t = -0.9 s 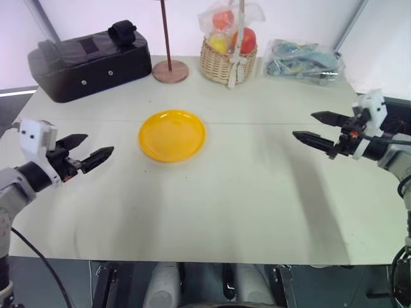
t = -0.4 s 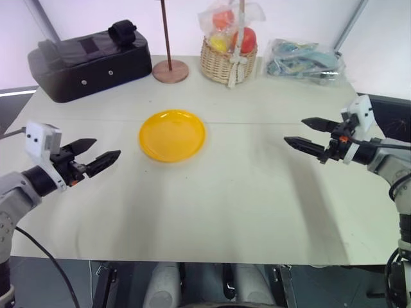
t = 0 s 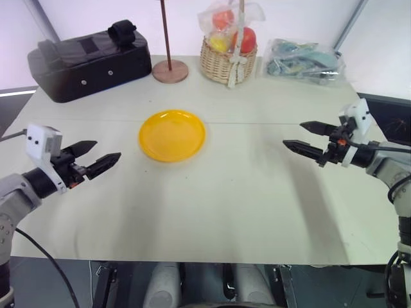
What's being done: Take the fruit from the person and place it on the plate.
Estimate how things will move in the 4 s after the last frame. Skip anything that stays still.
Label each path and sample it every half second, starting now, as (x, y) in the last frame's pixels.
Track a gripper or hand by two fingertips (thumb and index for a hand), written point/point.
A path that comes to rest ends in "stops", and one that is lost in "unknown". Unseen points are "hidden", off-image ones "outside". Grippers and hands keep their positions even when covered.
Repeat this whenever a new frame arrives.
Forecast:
yellow pear: hidden hidden hidden (154, 89) (152, 88) (152, 91) (154, 97) (161, 109) (167, 121)
left gripper: (98, 142)/(121, 153) (96, 141)/(121, 153) (97, 137)/(122, 150) (98, 134)/(123, 147) (107, 125)/(131, 138) (127, 105)/(151, 118) (140, 101)/(162, 113) (149, 113)/(167, 123) (158, 126)/(172, 133)
right gripper: (299, 124)/(283, 141) (296, 128)/(280, 144) (295, 128)/(279, 145) (294, 129)/(278, 145) (277, 130)/(264, 150) (262, 133)/(250, 155) (255, 136)/(243, 158) (254, 137)/(241, 158) (252, 137)/(239, 158)
person's hand: outside outside outside (159, 79)/(137, 73) (156, 79)/(135, 73) (156, 82)/(136, 75) (196, 92)/(179, 85) (296, 113)/(284, 107) (396, 133)/(390, 128)

